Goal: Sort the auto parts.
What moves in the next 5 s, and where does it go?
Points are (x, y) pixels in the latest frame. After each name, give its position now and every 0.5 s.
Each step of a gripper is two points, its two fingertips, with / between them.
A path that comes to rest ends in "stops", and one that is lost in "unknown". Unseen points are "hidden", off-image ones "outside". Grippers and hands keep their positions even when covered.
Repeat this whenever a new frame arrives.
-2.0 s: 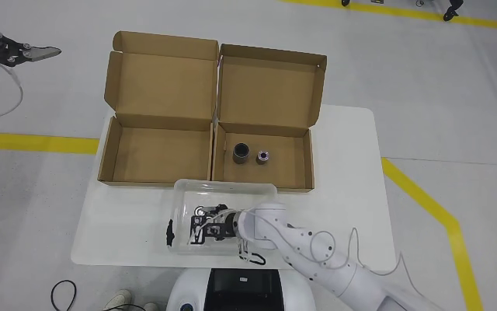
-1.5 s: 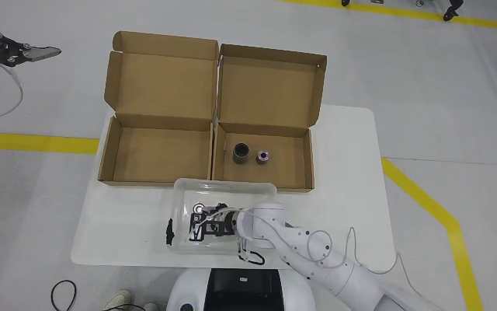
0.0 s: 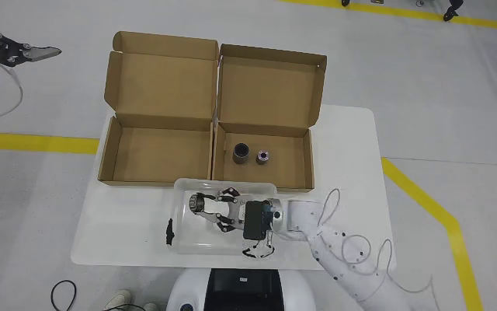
small metal gear: (196, 204) (195, 187) (194, 177) (191, 170) (186, 164) (182, 157) hidden hidden hidden hidden (186, 158)
robot's right gripper: (195, 211)/(197, 203) (194, 199)/(196, 189) (193, 189)/(196, 178) (189, 181)/(192, 171) (181, 171)/(184, 163) (178, 161)/(181, 155) (171, 160)/(174, 154) (172, 158)/(175, 154) (173, 160)/(181, 149) (152, 166)/(159, 148) (151, 201)/(155, 177)

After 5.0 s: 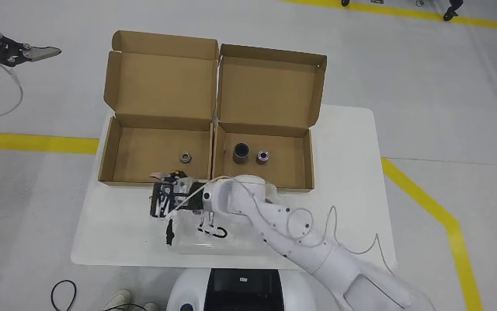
small metal gear: (198, 208) (198, 208) hidden hidden hidden hidden (195, 207) (193, 197) (196, 187) (191, 173) (186, 162)
robot's right gripper: (151, 201)/(155, 177) (191, 223)/(192, 201) (194, 220)/(197, 200) (193, 222)/(196, 199) (193, 218)/(196, 201) (190, 209)/(191, 205) (190, 212)/(191, 207) (188, 204)/(189, 199) (192, 195)/(193, 189) (187, 183)/(188, 175) (181, 173)/(182, 164)

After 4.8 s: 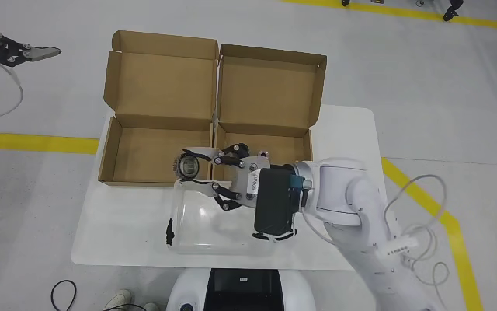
small metal gear: (186, 166) (184, 155) (180, 156) (177, 153) (178, 149) hidden hidden hidden hidden hidden hidden
robot's right gripper: (182, 178)/(184, 169) (181, 162)/(182, 154) (173, 164)/(174, 158) (171, 157)/(173, 153) (170, 151)/(172, 147) (179, 145)/(181, 142) (185, 147)/(189, 142) (175, 150)/(186, 135) (151, 161)/(161, 140) (165, 182)/(174, 151) (192, 197)/(211, 147)

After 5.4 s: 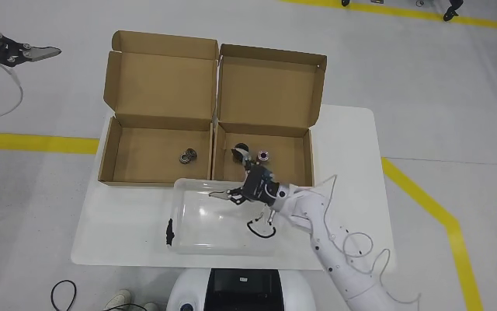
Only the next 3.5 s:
robot's right gripper: (211, 197)/(234, 148) (238, 200)/(267, 156) (271, 203)/(306, 166) (297, 211)/(334, 179) (323, 223)/(364, 198) (346, 230)/(391, 210) (356, 234)/(404, 214) (356, 234)/(404, 214)

